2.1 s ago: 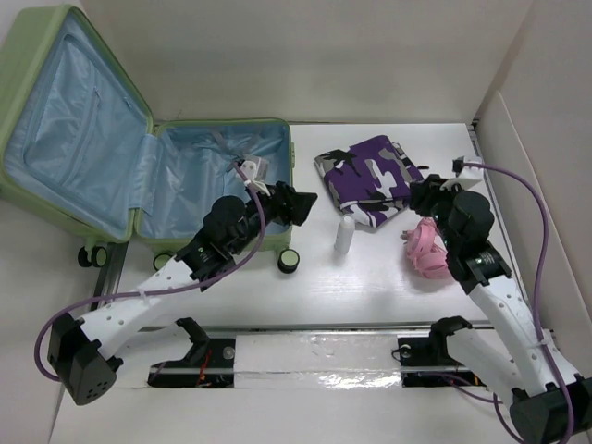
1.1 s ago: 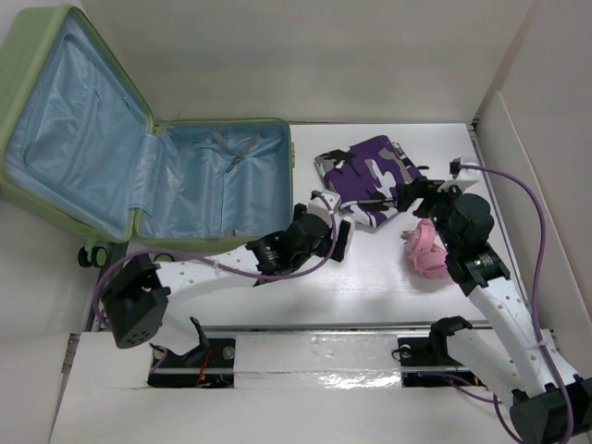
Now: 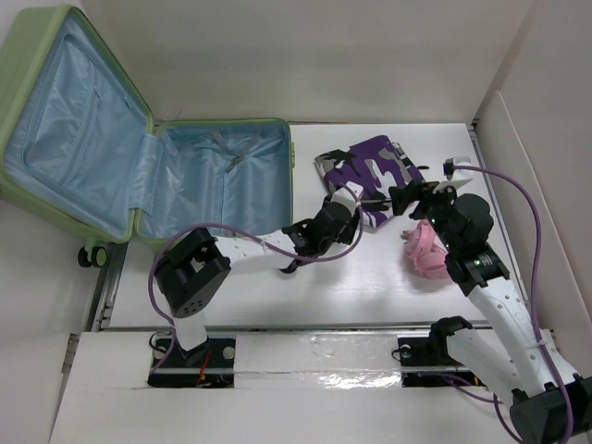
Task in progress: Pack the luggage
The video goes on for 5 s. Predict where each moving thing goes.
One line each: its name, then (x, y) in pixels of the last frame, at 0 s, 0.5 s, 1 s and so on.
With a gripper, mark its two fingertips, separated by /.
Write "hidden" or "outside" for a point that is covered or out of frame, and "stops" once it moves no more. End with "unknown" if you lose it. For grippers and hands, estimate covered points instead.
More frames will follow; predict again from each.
white bottle: (344, 233) (281, 124) (234, 175) (230, 193) stops
robot's left gripper: (339, 216)/(353, 222) (265, 113)/(281, 111) (217, 169)/(233, 166) (218, 179)/(236, 179) (233, 157)/(238, 156) (345, 158)/(351, 158) (329, 191)/(353, 181) (332, 192)/(351, 184) (319, 194)/(341, 184) (333, 188)/(350, 181) (343, 182)/(347, 180)
robot's right gripper: (391, 186)/(418, 184) (389, 187)/(416, 183) (385, 189)/(410, 184) (383, 190)/(408, 185) (396, 187)/(401, 186) (405, 187)/(406, 187) (399, 187)/(418, 185) (400, 187)/(419, 185) (396, 189)/(414, 186) stops

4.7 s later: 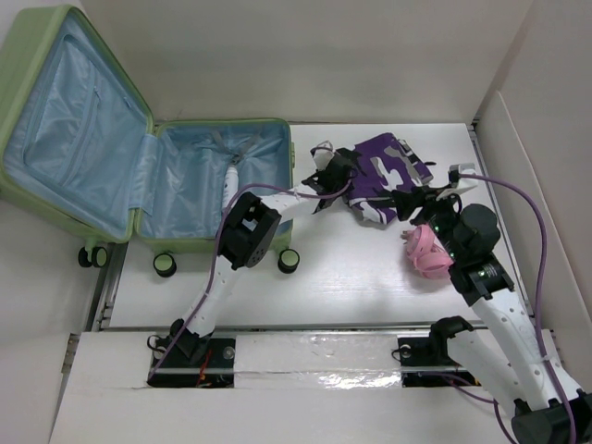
folded purple camouflage garment: (381, 177) (378, 175) (324, 164) (251, 163) (228, 183) stops
pink headphones: (439, 248) (439, 248) (439, 248) (439, 248) (439, 248) (439, 248) (439, 248) (440, 248) (433, 250) (344, 183) (248, 145)
robot's left gripper: (342, 186)/(349, 183) (341, 177)/(346, 176) (305, 129)/(309, 128) (200, 155)/(204, 153) (165, 189)/(186, 176) (283, 153)/(287, 153) (380, 227)/(404, 239) (419, 218)/(443, 234) (422, 227)/(428, 232) (330, 163)/(339, 165) (203, 151)/(211, 147)
robot's right gripper: (394, 189)/(412, 186) (392, 190)/(410, 186) (392, 190)/(409, 186) (393, 190)/(411, 187) (394, 191)/(411, 188) (425, 190)/(425, 190) (441, 182)/(467, 183) (441, 188)/(471, 189) (433, 193)/(461, 193) (429, 195)/(457, 192) (384, 196)/(405, 189)

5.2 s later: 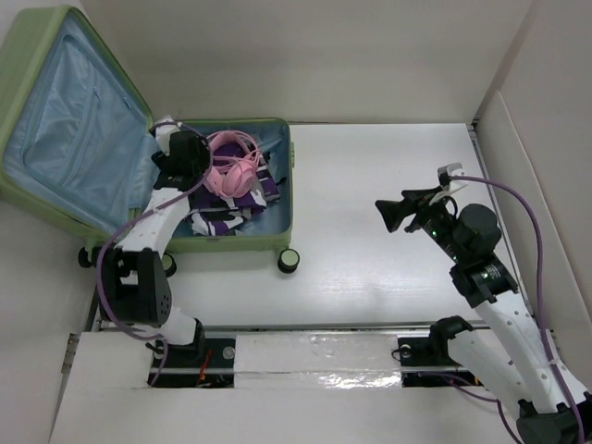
green hard-shell suitcase: (141, 153) (141, 153) (140, 153) (139, 153) (176, 151) (203, 154) (218, 162) (233, 168) (233, 168) (246, 168) (303, 167)
robot's left gripper: (179, 169)/(200, 155) (108, 198)/(110, 195) (68, 230)/(84, 204) (63, 216)/(71, 205) (129, 194)/(134, 190) (204, 204)/(237, 209) (330, 266)/(336, 284) (151, 134)/(164, 126) (127, 197)/(135, 186) (166, 211)/(172, 203) (276, 239)/(289, 235)
robot's right gripper: (377, 200)/(401, 191) (380, 205)/(381, 205) (376, 208)/(385, 203) (366, 214)/(375, 209) (363, 215)/(372, 209) (358, 215)/(367, 210) (363, 210)/(371, 206) (369, 206)/(369, 206) (370, 205)/(370, 205) (382, 202)/(382, 202) (394, 203)/(409, 203)

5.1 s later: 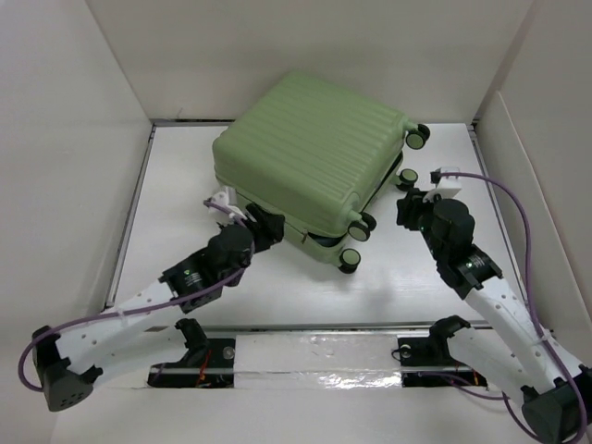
green hard-shell suitcase: (314, 166) (314, 166) (313, 167) (312, 170) (314, 178) (313, 185) (320, 181) (330, 179) stops
robot's left gripper: (264, 221)/(281, 214) (191, 122)/(209, 104) (200, 150)/(214, 136) (221, 173)/(232, 159) (232, 229)/(247, 217) (245, 251)/(262, 244) (260, 244)/(273, 240) (276, 240)/(290, 236) (220, 216)/(240, 203) (207, 137)/(220, 117) (236, 144)/(251, 129)
robot's right gripper: (401, 199)/(417, 199) (411, 190)/(412, 190) (402, 190)/(403, 190) (388, 178)/(390, 179) (365, 135)/(375, 134) (358, 98)/(379, 95) (362, 212)/(362, 212) (349, 255)/(360, 249) (375, 237)/(383, 236) (416, 228)/(417, 228) (419, 214)/(420, 215)

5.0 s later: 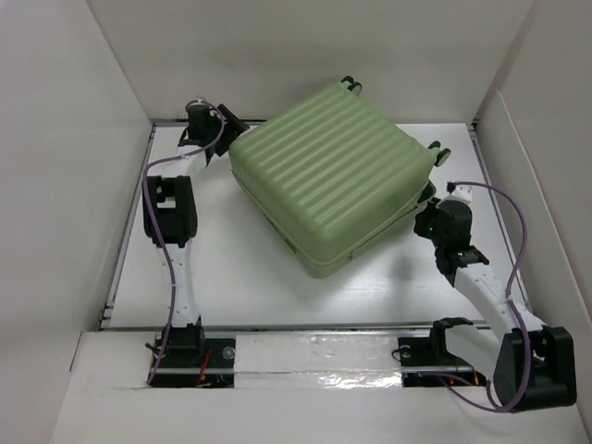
robot's left gripper: (234, 142)/(248, 127) (229, 171)/(240, 154) (217, 147)/(229, 128) (223, 161)/(224, 160) (242, 238)/(254, 231) (275, 257)/(288, 253) (285, 257)/(298, 254) (289, 257)/(302, 255) (293, 258)/(305, 256) (310, 260)/(321, 260) (317, 250)/(328, 249)
robot's right gripper: (419, 215)/(421, 216) (401, 207)/(403, 207) (396, 208)/(406, 210) (387, 241)/(389, 240) (374, 253)/(379, 250) (368, 252)/(373, 248) (365, 249)/(369, 246) (370, 242)/(373, 241) (369, 242)/(370, 241) (366, 247)/(366, 247) (349, 265)/(349, 265)

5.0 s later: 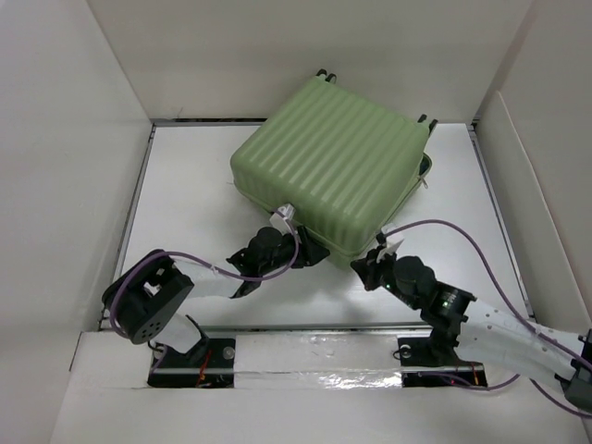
green hard-shell suitcase: (332, 167) (338, 166) (336, 166) (335, 167) (343, 173) (380, 186) (409, 196) (413, 197) (413, 197) (394, 192) (377, 188)
robot's left gripper: (317, 250)/(328, 249) (317, 251)/(333, 251) (219, 178)/(235, 165) (225, 145)/(237, 129) (244, 179)/(254, 163) (292, 225)/(310, 219) (277, 197)/(298, 187) (305, 113)/(328, 101) (327, 116)/(344, 102) (332, 114)/(338, 105) (260, 128)/(263, 119)
robot's right gripper: (349, 265)/(349, 265) (329, 255)/(329, 255) (322, 256)/(322, 256) (323, 258)/(323, 258) (332, 261)/(332, 261) (309, 259)/(309, 259) (343, 268)/(343, 268) (356, 274)/(356, 274) (360, 277)/(360, 277) (366, 275)/(374, 272) (371, 257)/(378, 255)

